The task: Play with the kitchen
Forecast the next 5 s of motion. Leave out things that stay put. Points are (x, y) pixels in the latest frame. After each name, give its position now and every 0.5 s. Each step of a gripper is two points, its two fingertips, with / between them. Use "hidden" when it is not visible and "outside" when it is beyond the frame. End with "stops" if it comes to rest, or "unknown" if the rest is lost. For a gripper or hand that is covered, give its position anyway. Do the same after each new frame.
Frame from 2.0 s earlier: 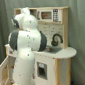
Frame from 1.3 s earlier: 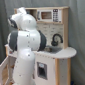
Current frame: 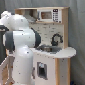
gripper: (28, 36)/(24, 41) (25, 35)/(22, 39) (23, 33)/(21, 38) (21, 30)/(19, 36) (16, 29)/(16, 34) (10, 30)/(11, 35) (3, 33)/(4, 38) outside outside outside outside

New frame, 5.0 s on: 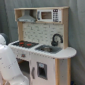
white oven door with window: (4, 73) (4, 73) (4, 73) (4, 73) (4, 73) (4, 73) (4, 73) (4, 73) (4, 73) (6, 74) (9, 74)
gripper: outside outside outside outside outside outside outside outside outside/(0, 72) (1, 66)/(4, 73) (7, 65)/(9, 73)

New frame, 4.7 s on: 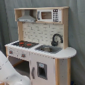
white oven door with window: (6, 74) (11, 74) (14, 73) (15, 73) (16, 73) (17, 72) (19, 71) stops
gripper: (2, 67)/(5, 74) (9, 66)/(11, 73) (13, 66)/(15, 74) (14, 68)/(15, 72) (16, 70)/(16, 70) (20, 68)/(20, 68) (20, 67)/(20, 67) (19, 63)/(20, 70) (17, 60)/(18, 68) (15, 59)/(18, 66) (14, 58)/(17, 65)

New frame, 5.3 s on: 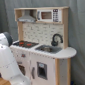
gripper: (14, 57)/(18, 64) (13, 56)/(18, 62) (10, 53)/(15, 58) (7, 52)/(12, 57) (7, 51)/(12, 57) (8, 51)/(12, 56) (8, 50)/(12, 56) (8, 50)/(12, 56) (9, 50)/(13, 56) (11, 52)/(11, 52) (11, 52)/(11, 52)

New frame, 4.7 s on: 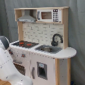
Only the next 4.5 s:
gripper: (11, 52)/(11, 52) (11, 52)/(11, 52) (11, 52)/(11, 52) (11, 52)/(11, 52) (11, 52)/(11, 52) (11, 52)/(11, 52) (11, 52)/(11, 52) (10, 52)/(12, 52) (8, 50)/(13, 52) (7, 51)/(12, 53)

